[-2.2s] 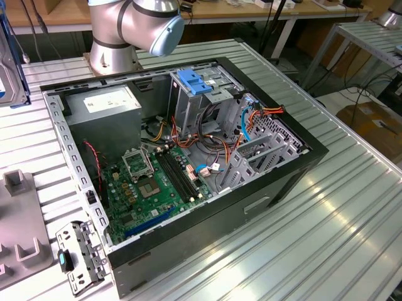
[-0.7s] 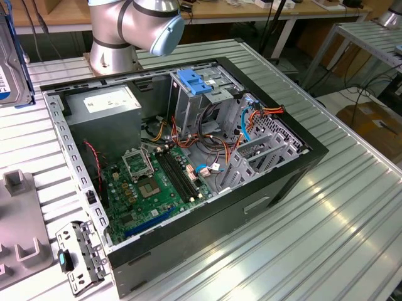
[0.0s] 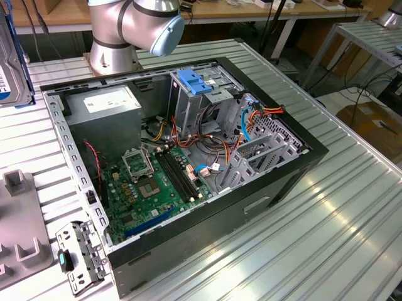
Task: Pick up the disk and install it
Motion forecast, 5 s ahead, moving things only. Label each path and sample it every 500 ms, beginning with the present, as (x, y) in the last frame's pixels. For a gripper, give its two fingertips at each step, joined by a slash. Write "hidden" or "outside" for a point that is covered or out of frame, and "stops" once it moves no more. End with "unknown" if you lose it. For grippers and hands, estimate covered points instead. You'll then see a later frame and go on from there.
hard disk in blue caddy: (0, 58) (0, 57) (1, 57) (3, 56) (9, 55) (16, 55) (23, 55) (31, 54) (39, 53) (44, 52) (47, 52)
gripper: outside outside outside outside outside outside outside outside outside/(1, 39) (6, 26)/(10, 38) (12, 26)/(16, 38)

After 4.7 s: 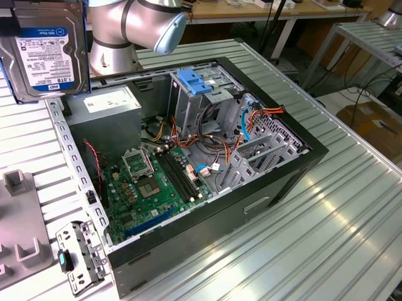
hard disk in blue caddy: (46, 52) (48, 52) (51, 52) (53, 52) (56, 51) (58, 51) (61, 51) (63, 51) (66, 51) (69, 51) (72, 52)
gripper: (9, 26)/(13, 38) (15, 25)/(19, 37) (20, 25)/(24, 37) (21, 25)/(25, 37) (21, 25)/(25, 37) (21, 26)/(25, 38) (22, 26)/(26, 38) (26, 26)/(30, 38) (32, 26)/(36, 37) (36, 26)/(41, 38) (38, 29)/(43, 40)

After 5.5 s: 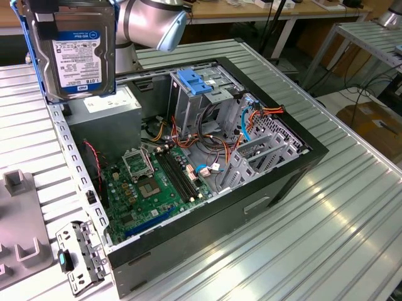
hard disk in blue caddy: (76, 53) (81, 53) (88, 52) (95, 50) (102, 50) (109, 50) (112, 51) (116, 52) stops
gripper: (45, 29)/(50, 40) (52, 28)/(57, 40) (61, 27)/(66, 39) (69, 27)/(74, 38) (77, 26)/(83, 37) (84, 26)/(90, 37) (87, 28)/(93, 39) (91, 30)/(97, 41) stops

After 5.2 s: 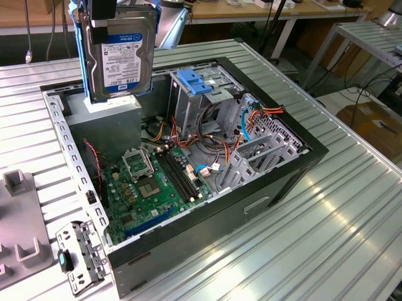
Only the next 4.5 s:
hard disk in blue caddy: (118, 54) (119, 55) (120, 56) (120, 56) (121, 57) (122, 57) (122, 58) (123, 60) (126, 64) (130, 69)
gripper: (94, 32)/(100, 43) (94, 32)/(100, 43) (95, 34)/(101, 45) (95, 34)/(102, 45) (96, 35)/(102, 46) (96, 35)/(103, 47) (96, 36)/(103, 47) (97, 37)/(104, 48) (99, 40)/(106, 52) (104, 47)/(111, 60)

